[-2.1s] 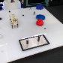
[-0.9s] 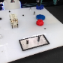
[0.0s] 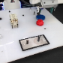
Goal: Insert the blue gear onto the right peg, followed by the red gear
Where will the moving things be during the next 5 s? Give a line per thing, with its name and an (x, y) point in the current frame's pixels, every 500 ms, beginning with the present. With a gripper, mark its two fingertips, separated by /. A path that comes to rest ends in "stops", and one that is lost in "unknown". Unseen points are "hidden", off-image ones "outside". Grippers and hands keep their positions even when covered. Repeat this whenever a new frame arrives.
blue gear: (41, 17) (41, 17) (41, 17) (42, 17) (43, 16) (45, 13) (46, 12) (48, 13) (49, 18) (47, 24) (44, 30)
robot gripper: (39, 14)/(51, 13) (37, 19)/(49, 17) (36, 19)/(49, 17) (38, 19)/(48, 17) (39, 18)/(48, 16) (41, 15)/(50, 13) (41, 14)/(51, 13) (42, 15)/(53, 14) (42, 20)/(55, 18) (40, 26)/(53, 24) (37, 33)/(50, 31)

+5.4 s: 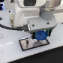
blue gear: (41, 35) (41, 35) (41, 34) (41, 34) (40, 35) (41, 35) (40, 37) (39, 40) (39, 40) stops
robot gripper: (35, 38)/(48, 36) (35, 37)/(48, 35) (35, 37)/(47, 35) (34, 37)/(47, 35) (34, 38)/(46, 35) (34, 38)/(47, 36) (34, 40)/(47, 37) (33, 42)/(46, 40) (33, 43)/(47, 40) (32, 39)/(50, 36) (33, 32)/(49, 29)

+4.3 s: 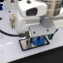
red gear: hidden hidden hidden (40, 23) (40, 23) (40, 23) (41, 23) (42, 22) (44, 20) (46, 17) (44, 18)
robot gripper: (32, 42)/(50, 39) (33, 35)/(49, 32) (33, 28)/(49, 25) (34, 22)/(49, 19) (36, 24)/(50, 21) (36, 25)/(50, 23) (37, 25)/(48, 23) (38, 24)/(48, 23) (40, 22)/(49, 21) (42, 20)/(50, 19) (40, 21)/(48, 19)

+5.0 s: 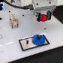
red gear: (44, 18) (42, 22) (44, 29) (44, 34) (43, 36) (43, 34) (42, 35) (41, 35) (41, 34) (41, 35) (40, 39)
robot gripper: (40, 21)/(48, 19) (38, 26)/(47, 24) (39, 33)/(49, 31) (39, 39)/(49, 36) (39, 39)/(48, 38) (39, 38)/(48, 36) (38, 38)/(47, 36) (37, 38)/(46, 37) (37, 38)/(47, 36) (36, 38)/(46, 36) (35, 42)/(45, 40)

